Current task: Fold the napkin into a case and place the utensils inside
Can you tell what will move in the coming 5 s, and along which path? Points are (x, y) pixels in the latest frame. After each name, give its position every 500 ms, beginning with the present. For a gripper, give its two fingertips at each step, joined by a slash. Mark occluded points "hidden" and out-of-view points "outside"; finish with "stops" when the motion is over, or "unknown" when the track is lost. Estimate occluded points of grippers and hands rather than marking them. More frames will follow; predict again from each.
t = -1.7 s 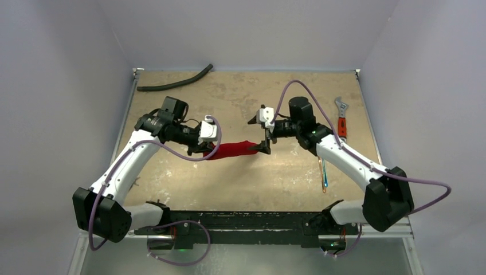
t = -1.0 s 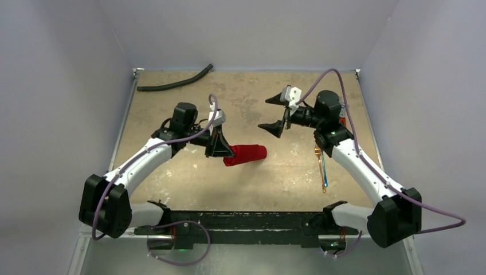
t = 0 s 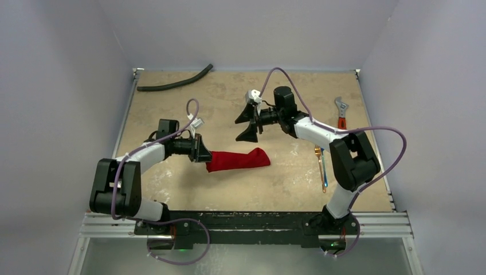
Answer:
red napkin: (238, 160) (230, 158) (229, 156) (227, 155) (225, 154) stops
robot's left gripper: (216, 159)/(216, 159) (205, 160)/(205, 159) (205, 158)/(206, 158) (203, 157)/(204, 156) (200, 152)/(207, 150) (184, 148)/(192, 151) (205, 130)/(208, 133) (213, 152)/(213, 153) (199, 159)/(199, 160) (199, 158)/(200, 160) (192, 135)/(199, 146)
robot's right gripper: (236, 138)/(235, 122) (231, 141)/(230, 128) (222, 146)/(222, 144) (225, 153)/(225, 153) (226, 152)/(226, 152) (226, 152)/(226, 152) (225, 152)/(225, 152) (225, 152)/(225, 152) (225, 152)/(225, 152) (226, 151)/(226, 151) (242, 122)/(256, 116)

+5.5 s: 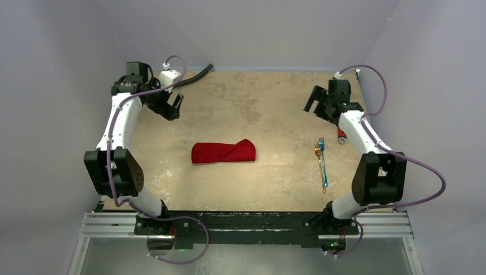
copper fork: (320, 168) (320, 168) (312, 166) (296, 165) (288, 158) (278, 154) (268, 140) (261, 135) (256, 136) (249, 142) (245, 146)
blue fork: (323, 162) (323, 162) (319, 160) (313, 157) stops
robot's left gripper: (162, 105)/(180, 116) (165, 104)/(182, 113) (165, 103)/(182, 112) (166, 104)/(182, 111) (167, 104)/(183, 111) (214, 117)/(226, 130) (247, 136)/(258, 146) (255, 151)/(256, 152) (244, 151)/(244, 152) (232, 161)/(232, 161) (230, 163)/(230, 164)
robot's right gripper: (306, 109)/(325, 117) (309, 140)/(327, 148) (312, 145)/(316, 147) (302, 141)/(305, 143) (300, 136)/(302, 138) (285, 127)/(288, 128) (277, 114)/(279, 116) (275, 108)/(277, 110) (267, 119)/(278, 123) (265, 122)/(270, 116) (262, 129)/(264, 124)

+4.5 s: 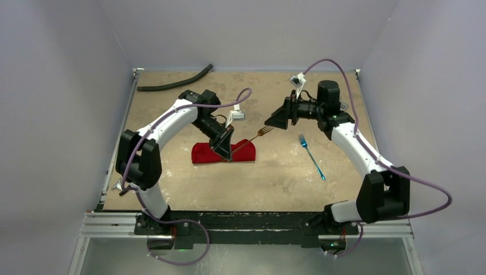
copper fork: (249, 141) (245, 146) (244, 147) (246, 147) (251, 147) (257, 146) (249, 150) (237, 152) (230, 153) stops
robot's left gripper: (232, 160)/(233, 160) (230, 163)/(230, 164) (229, 163)/(230, 164) (228, 160)/(229, 163) (205, 145)/(208, 149) (199, 146)/(201, 147) (198, 155)/(199, 156) (198, 155)/(199, 155) (198, 155)/(199, 156) (190, 143)/(193, 146) (183, 153)/(185, 154)
robot's right gripper: (265, 122)/(271, 115) (262, 129)/(264, 124) (263, 132)/(264, 129) (265, 131)/(265, 131) (278, 138)/(278, 138) (277, 139)/(277, 139) (268, 144)/(268, 144) (256, 146)/(256, 146) (249, 147)/(249, 147) stops

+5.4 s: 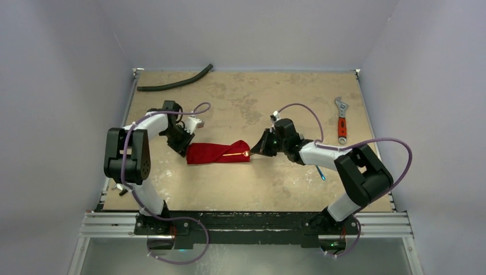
blue fork: (313, 157) (313, 157) (313, 157) (313, 157) (313, 157) (313, 157) (313, 157) (313, 157) (304, 158) (291, 143) (267, 114)
robot's left gripper: (184, 154)/(185, 156) (186, 154)/(187, 155) (187, 154)/(188, 155) (187, 154)/(188, 155) (187, 154)/(188, 155) (184, 156)/(186, 157) (169, 138)/(179, 146) (170, 117)/(182, 126) (173, 117)/(185, 124) (192, 116)/(203, 125) (226, 115)/(234, 123)
robot's right gripper: (252, 150)/(252, 150) (250, 153)/(250, 153) (248, 152)/(248, 152) (243, 147)/(243, 147) (236, 144)/(246, 147) (260, 127)/(275, 130) (291, 127)/(309, 131) (297, 139)/(309, 141) (296, 136)/(297, 136) (289, 122)/(289, 122) (274, 74)/(274, 74)

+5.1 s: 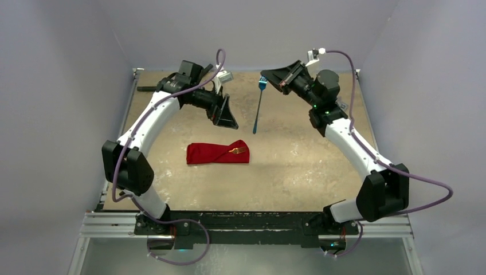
blue fork: (259, 105) (237, 104) (229, 100) (208, 98) (205, 93) (210, 94) (227, 98) (245, 105) (257, 139) (252, 153) (247, 155)
robot's left gripper: (233, 117)/(238, 126) (238, 118)/(239, 122) (222, 117)/(223, 118) (193, 94)/(193, 95) (190, 78)/(189, 78) (188, 78)/(188, 78) (188, 78)/(187, 84) (186, 90)/(196, 114) (177, 133)/(189, 143) (185, 149)/(193, 154) (188, 152)/(193, 155)
robot's right gripper: (262, 72)/(262, 72) (244, 69)/(244, 69) (237, 65)/(241, 75) (245, 89)/(256, 96) (234, 102)/(241, 110) (228, 107)/(232, 112) (229, 108)/(229, 108) (264, 109)/(264, 109) (280, 138)/(280, 138) (276, 155)/(276, 155) (271, 155)/(271, 155)

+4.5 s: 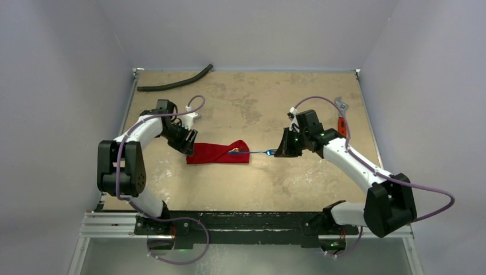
red napkin: (219, 153) (219, 153) (219, 153) (219, 153) (219, 153) (219, 153) (219, 153) (224, 153) (230, 153) stops
copper fork: (222, 153) (222, 153) (222, 153) (222, 153) (222, 153) (222, 153) (223, 153) (229, 153) (235, 153) stops
blue fork: (253, 153) (248, 154) (243, 154) (234, 155) (226, 153) (222, 153) (219, 153) (226, 154) (232, 155) (236, 155) (236, 155)
robot's left gripper: (186, 150)/(193, 154) (188, 152)/(193, 155) (188, 154)/(193, 156) (189, 155)/(193, 156) (190, 155)/(193, 157) (190, 156)/(193, 157) (191, 156)/(193, 157) (191, 157)/(193, 158) (205, 158)/(207, 159) (181, 127)/(196, 132) (184, 134)/(200, 140)
robot's right gripper: (275, 155)/(275, 155) (270, 155)/(270, 155) (265, 156)/(265, 156) (257, 156)/(257, 156) (249, 155)/(249, 155) (243, 154)/(243, 154) (238, 154)/(240, 154) (239, 149)/(252, 151) (267, 134)/(281, 137) (277, 118)/(295, 122) (316, 116)/(335, 123)

